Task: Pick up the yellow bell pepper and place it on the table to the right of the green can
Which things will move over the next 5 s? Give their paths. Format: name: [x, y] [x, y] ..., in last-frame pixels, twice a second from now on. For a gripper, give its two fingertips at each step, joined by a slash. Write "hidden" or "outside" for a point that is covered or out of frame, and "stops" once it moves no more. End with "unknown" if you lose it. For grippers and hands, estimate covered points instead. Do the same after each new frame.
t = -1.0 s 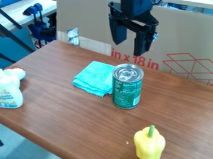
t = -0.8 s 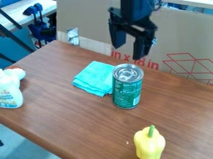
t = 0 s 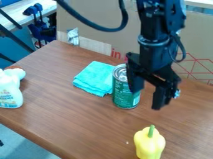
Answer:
yellow bell pepper: [149, 145] [149, 145] [149, 145] [149, 146] [149, 146] [149, 142] [156, 114] [164, 86] [160, 91] [171, 96] [171, 99]
black robot gripper: [137, 91]/[157, 108] [137, 112]/[155, 133] [135, 121]/[151, 142] [143, 120]/[157, 140] [148, 125]/[156, 136] [154, 124]/[157, 127] [160, 95]/[163, 97] [165, 70]/[168, 72] [161, 75]/[165, 77] [173, 80]/[177, 82] [173, 78]/[180, 85]

